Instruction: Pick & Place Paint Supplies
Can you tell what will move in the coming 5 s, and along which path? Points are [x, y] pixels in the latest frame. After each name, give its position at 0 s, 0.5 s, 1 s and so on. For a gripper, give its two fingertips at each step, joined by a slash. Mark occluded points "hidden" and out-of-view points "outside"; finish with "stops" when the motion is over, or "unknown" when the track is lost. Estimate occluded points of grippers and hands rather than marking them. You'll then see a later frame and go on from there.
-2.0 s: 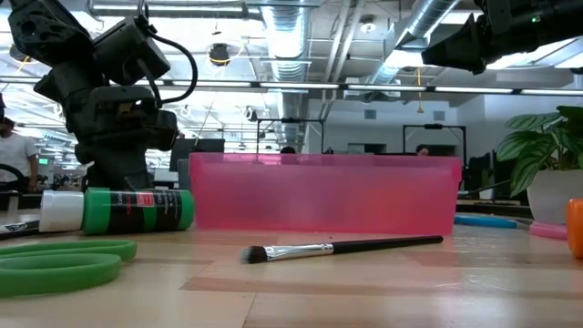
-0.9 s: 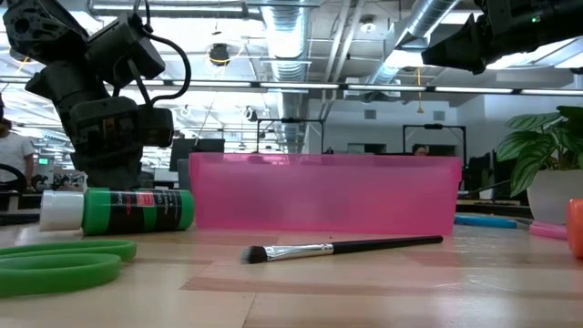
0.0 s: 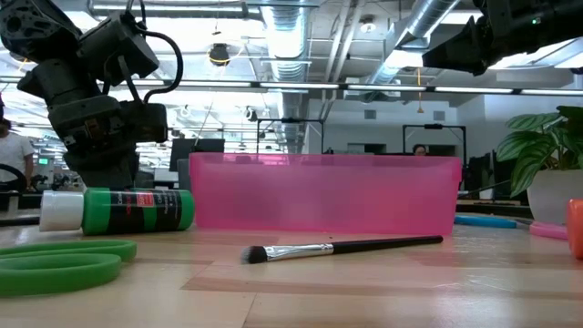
black paintbrush: [73, 220] [80, 220] [117, 195] [154, 171] [189, 149] [213, 130] [238, 112] [255, 148] [272, 184] [290, 220] [290, 220]
robot's left gripper: [133, 220]/[133, 220] [148, 208]/[148, 208] [159, 163]/[159, 163] [170, 138]/[170, 138] [191, 116]/[191, 116] [217, 75]/[217, 75] [260, 68]/[260, 68] [283, 97]/[283, 97] [280, 99]/[280, 99] [278, 103]/[278, 103] [223, 151]/[223, 151]

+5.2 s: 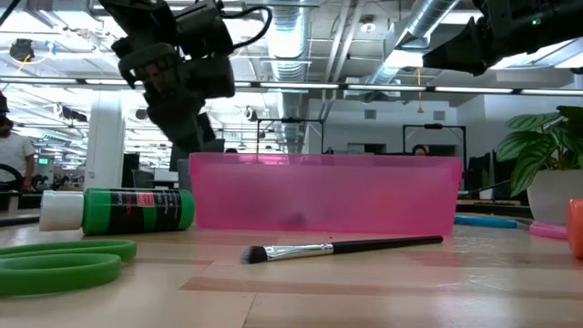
thin black paintbrush: [16, 221] [16, 221] [16, 221] [16, 221] [16, 221] [16, 221] [16, 221] [16, 221] [16, 221] [16, 221] [35, 209]
robot's left gripper: [199, 164]/[199, 164] [110, 184]/[110, 184] outside outside outside outside outside outside outside outside outside
robot's right gripper: [422, 60]/[422, 63] [422, 60]/[422, 64] [422, 60]/[422, 64] [422, 60]/[422, 64] [422, 60]/[422, 63] [422, 60]/[422, 63] [421, 64]/[422, 67] [422, 78]/[424, 81] stops

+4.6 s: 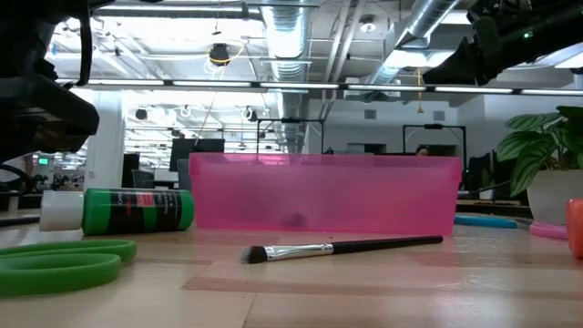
thin black paintbrush: [16, 221] [40, 207] [64, 192] [87, 177] [149, 168] [193, 123] [231, 100] [262, 69] [306, 57] [337, 87] [339, 132]
robot's left gripper: outside outside outside [22, 186]/[22, 186] [90, 178]/[90, 178] [152, 135]/[152, 135] [199, 125]/[199, 125] [241, 98]/[241, 98] [280, 87]/[280, 87] [302, 125]/[302, 125] [287, 177]/[287, 177]
robot's right gripper: [422, 78]/[423, 80] [423, 79]/[424, 81] [423, 82]/[424, 84] [424, 85]/[425, 87] [425, 92]/[427, 94] [426, 93]/[427, 94] [428, 88]/[430, 89] [427, 84]/[430, 86] [425, 76]/[428, 79] [432, 65]/[434, 69] [433, 63]/[436, 67]

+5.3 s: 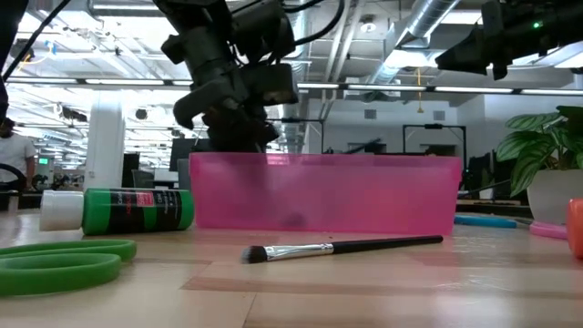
thin black paintbrush: [328, 160] [317, 178] [317, 175] [317, 176] [317, 205] hidden hidden hidden hidden hidden hidden
robot's left gripper: [265, 192]/[265, 192] [252, 197]/[252, 197] [251, 197]/[251, 197] [252, 197]/[252, 197] [256, 196]/[254, 196] [257, 196]/[253, 195] [257, 190]/[253, 190] [265, 97]/[262, 93] [239, 25]/[236, 18] [185, 88]/[183, 80] [121, 122]/[115, 108]

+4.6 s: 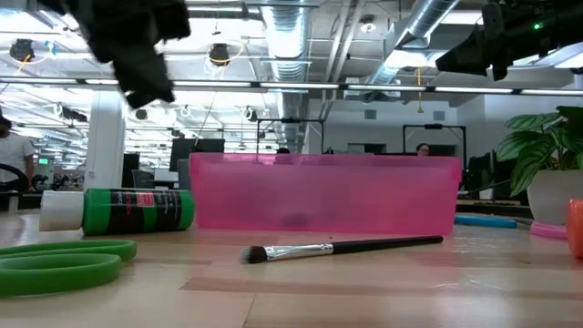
green paint bottle: [118, 210] [119, 211] [120, 211] [119, 211] [113, 210] [108, 210] [103, 210] [129, 127] [177, 68] [247, 63] [283, 71]
robot's left gripper: [171, 101]/[168, 92] [121, 132]/[114, 118] [123, 184]/[112, 171] [114, 216]/[99, 207] [95, 229]/[78, 229] [73, 228]/[56, 227] [61, 230]/[40, 229] [64, 183]/[48, 174] [156, 78]/[148, 66] [237, 91]/[236, 88] [280, 86]/[279, 87]
robot's right gripper: [433, 65]/[436, 68] [433, 65]/[436, 69] [434, 67]/[436, 71] [434, 68]/[436, 71] [434, 68]/[436, 72] [434, 69]/[436, 72] [434, 69]/[436, 72] [434, 67]/[436, 71] [430, 45]/[428, 50] [395, 42]/[388, 54] [340, 42]/[334, 56]

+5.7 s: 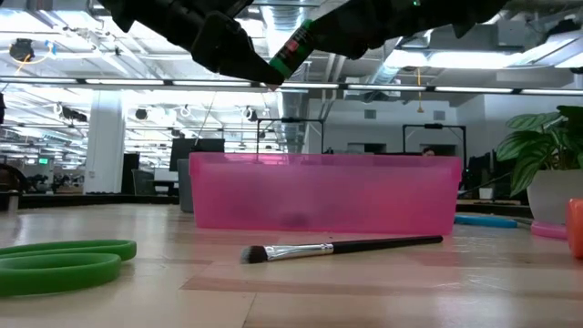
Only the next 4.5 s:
green paint bottle: [291, 54] [291, 54] [294, 42] [301, 18] [305, 14] [309, 4] [309, 4] [310, 10] [312, 17] [315, 28]
robot's left gripper: [282, 81]/[282, 81] [282, 81]/[282, 81] [282, 81]/[282, 81] [300, 37]/[300, 34] [303, 48]/[304, 45] [309, 27]/[309, 22] [309, 27]/[310, 23] [307, 35]/[307, 30] [280, 58]/[283, 58] [279, 9]/[280, 2]
robot's right gripper: [311, 27]/[306, 42] [305, 29]/[301, 43] [306, 26]/[301, 41] [304, 19]/[300, 35] outside/[298, 16] outside/[298, 16] outside/[298, 11] [304, 3]/[300, 13] [306, 20]/[302, 29] [307, 33]/[304, 42]

